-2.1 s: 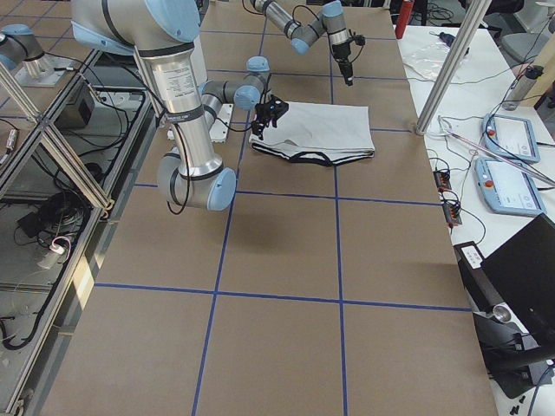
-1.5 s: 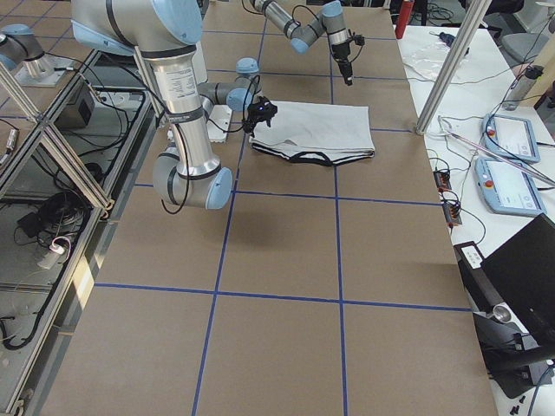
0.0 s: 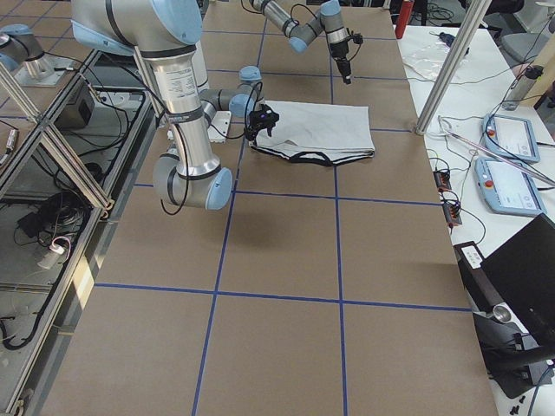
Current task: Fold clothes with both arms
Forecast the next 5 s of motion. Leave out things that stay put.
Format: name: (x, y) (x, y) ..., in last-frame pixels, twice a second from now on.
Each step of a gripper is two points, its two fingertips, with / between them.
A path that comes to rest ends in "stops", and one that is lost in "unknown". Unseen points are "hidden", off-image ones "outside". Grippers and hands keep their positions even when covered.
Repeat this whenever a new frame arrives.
robot's left gripper: (346, 83)/(349, 84) (346, 83)/(349, 84) (346, 83)/(349, 84) (346, 83)/(349, 84) (346, 83)/(349, 84) (324, 81)/(327, 82) (283, 88)/(287, 89) (262, 97)/(267, 99) (253, 101)/(258, 103) (253, 103)/(256, 104) (258, 102)/(259, 102)
robot's right gripper: (269, 137)/(256, 145) (267, 135)/(253, 144) (265, 137)/(251, 145) (262, 141)/(256, 145) (261, 139)/(259, 140) (261, 133)/(259, 135) stops

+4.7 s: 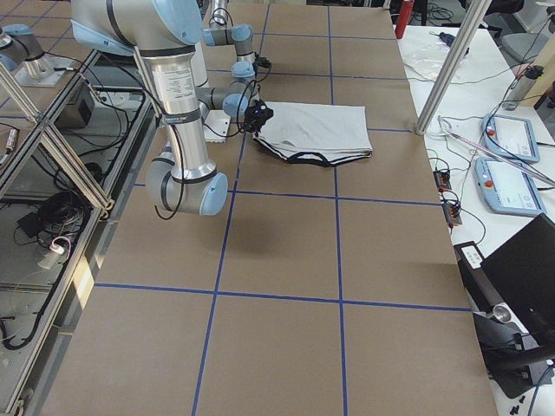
grey shirt with black trim: (313, 132) (312, 131) (303, 127) (294, 123) (301, 125) (307, 126) (310, 127) (313, 128) stops
robot's left gripper: (255, 103)/(256, 104) (259, 99)/(259, 99) (243, 87)/(243, 87) (240, 74)/(240, 74) (272, 67)/(272, 67) (296, 77)/(296, 77) (306, 81)/(306, 81) (313, 85)/(313, 85) (330, 88)/(330, 88) (345, 79)/(348, 80) (342, 70)/(343, 73)
robot's right gripper: (259, 135)/(258, 136) (259, 133)/(258, 134) (254, 129)/(252, 130) (251, 113)/(250, 114) (276, 112)/(274, 113) (297, 113)/(295, 114) (312, 119)/(310, 121) (323, 120)/(321, 121) (336, 123)/(331, 127) (366, 128)/(353, 142) (368, 154)/(359, 171)

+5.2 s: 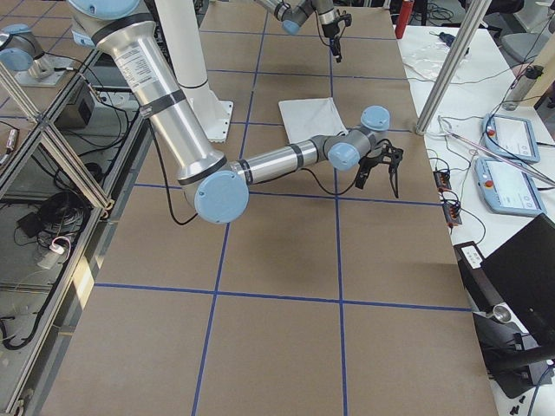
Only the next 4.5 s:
robot's left gripper: (340, 60)/(339, 62) (346, 21)/(343, 25) outside outside outside stops
robot's right gripper: (368, 169)/(361, 188) (361, 221)/(361, 247) (348, 254)/(352, 283) (323, 258)/(324, 288) (318, 255)/(317, 284) (315, 258)/(314, 287) (315, 256)/(315, 285) (315, 254)/(314, 282) stops

